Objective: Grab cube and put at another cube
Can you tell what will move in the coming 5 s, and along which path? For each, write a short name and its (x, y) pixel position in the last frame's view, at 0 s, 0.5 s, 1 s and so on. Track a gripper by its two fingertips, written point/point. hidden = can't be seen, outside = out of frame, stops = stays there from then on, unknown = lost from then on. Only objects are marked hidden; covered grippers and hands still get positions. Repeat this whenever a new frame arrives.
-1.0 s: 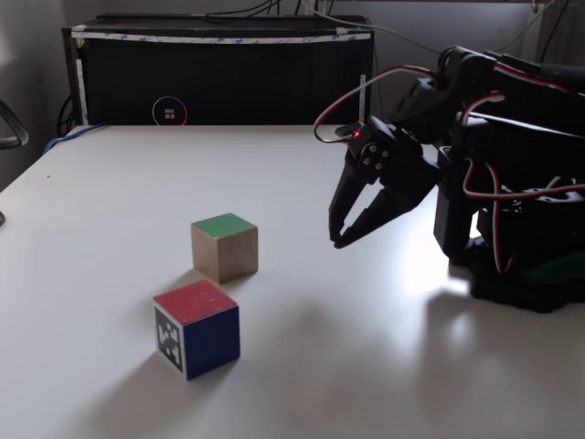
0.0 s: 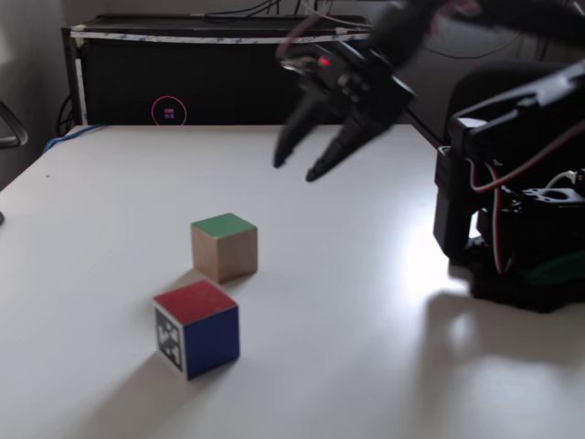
wooden cube with green top: (225, 247) (225, 247) (225, 247) (225, 247) (225, 247) (225, 247) (225, 244) (227, 210) (243, 197) (214, 230) (201, 255)
gripper: (309, 185)/(286, 174) (273, 166)/(212, 162) (254, 194)/(192, 203) (256, 214)/(195, 230) (249, 238)/(188, 257) (247, 241)/(193, 257) (246, 246)/(208, 257) (249, 217)/(209, 225) (271, 203)/(225, 210) (246, 233)/(196, 245) (232, 259)/(180, 273)

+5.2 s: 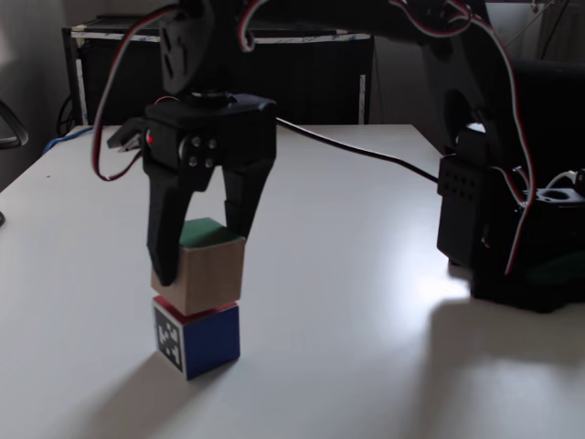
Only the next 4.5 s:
gripper: (230, 266)/(178, 281) (229, 273)/(176, 290) (224, 274)/(169, 291) (225, 276)/(145, 303) (287, 218)/(209, 237) (294, 69)/(289, 65) (288, 178)/(288, 178) (317, 250)/(310, 245) (343, 258)/(343, 258) (343, 258)/(343, 258)

